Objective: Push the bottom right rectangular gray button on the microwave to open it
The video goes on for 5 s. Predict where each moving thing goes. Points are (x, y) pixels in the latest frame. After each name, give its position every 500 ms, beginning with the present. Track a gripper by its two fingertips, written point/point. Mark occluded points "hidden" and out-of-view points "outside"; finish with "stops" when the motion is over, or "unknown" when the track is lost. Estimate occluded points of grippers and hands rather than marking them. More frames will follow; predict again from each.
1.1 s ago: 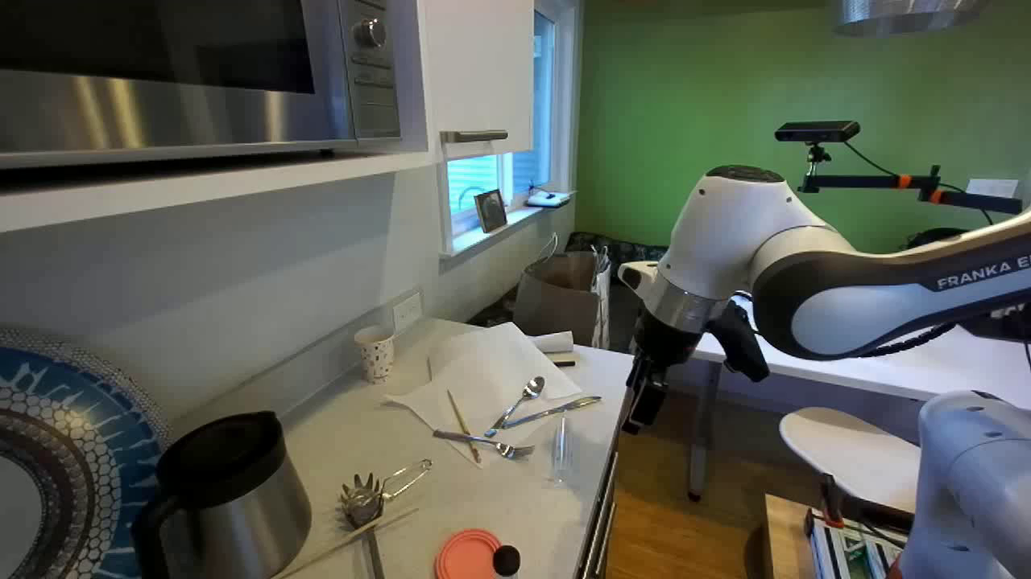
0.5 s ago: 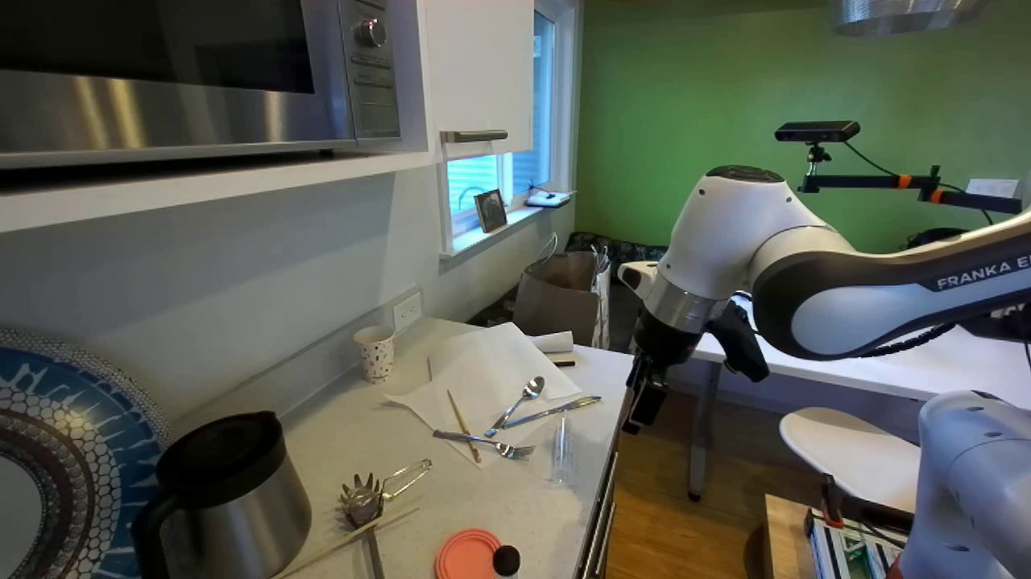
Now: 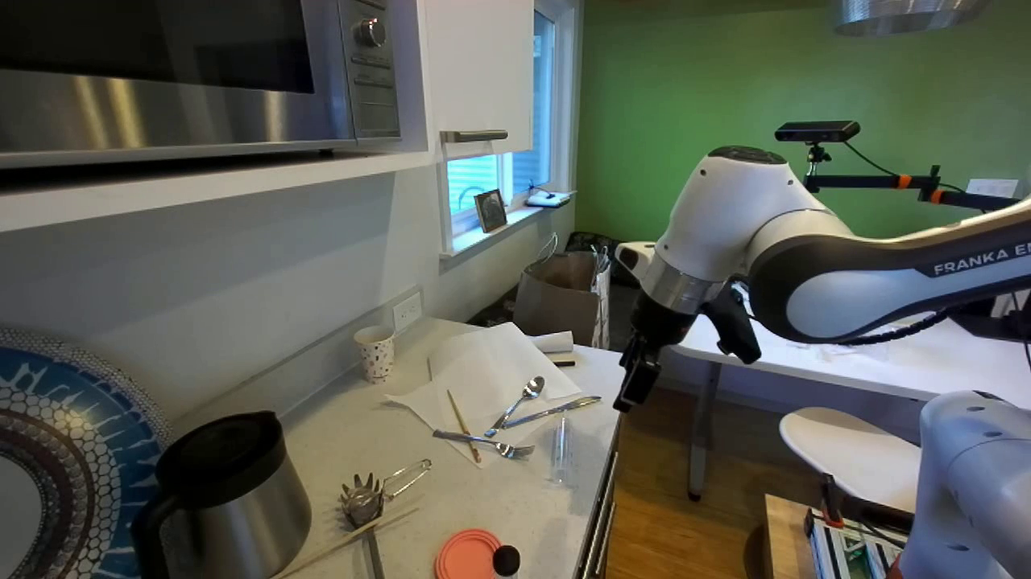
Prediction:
gripper: (625, 370)/(621, 410) (606, 289)/(596, 324) (595, 246)/(583, 280) (595, 247)/(583, 280) (593, 243)/(581, 276) (562, 180)/(545, 207) (485, 141)/(474, 145) (458, 122)/(454, 123) (453, 101)/(453, 101) (428, 108)/(428, 108) (406, 114)/(405, 114)

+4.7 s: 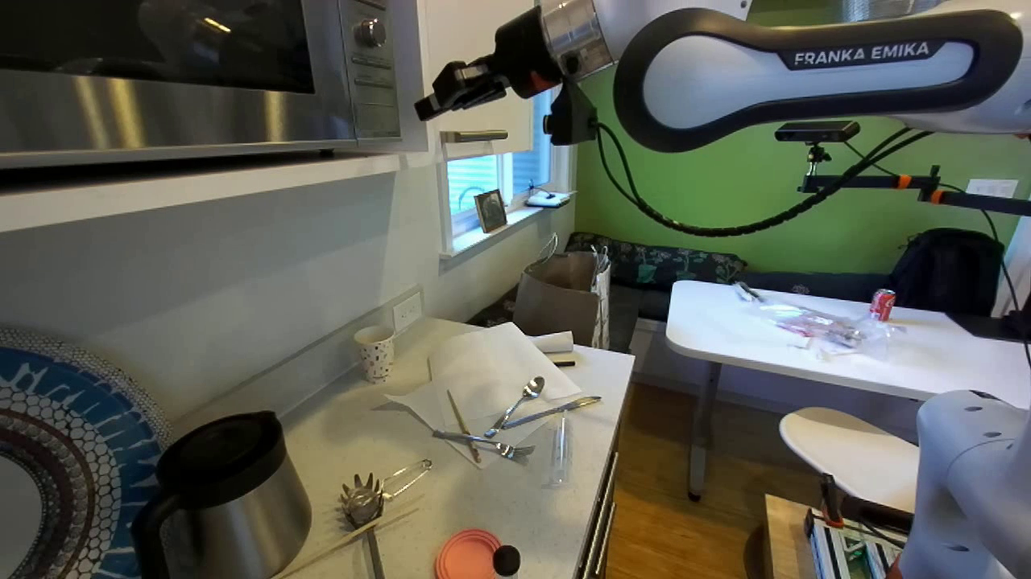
stainless steel microwave door: (171, 77) (171, 77) (171, 77) (171, 77) (174, 77) (181, 79) (182, 79) (182, 79) (194, 79) (216, 81) (240, 83)
gripper: (421, 112)/(420, 112) (399, 117)/(399, 117) (385, 118)/(384, 118) (381, 117)/(380, 117) (376, 118)/(375, 118) (372, 118)/(372, 118) (364, 120)/(363, 120) (370, 95)/(369, 95) (392, 83)/(391, 83) (438, 60)/(438, 59) (496, 44)/(497, 43)

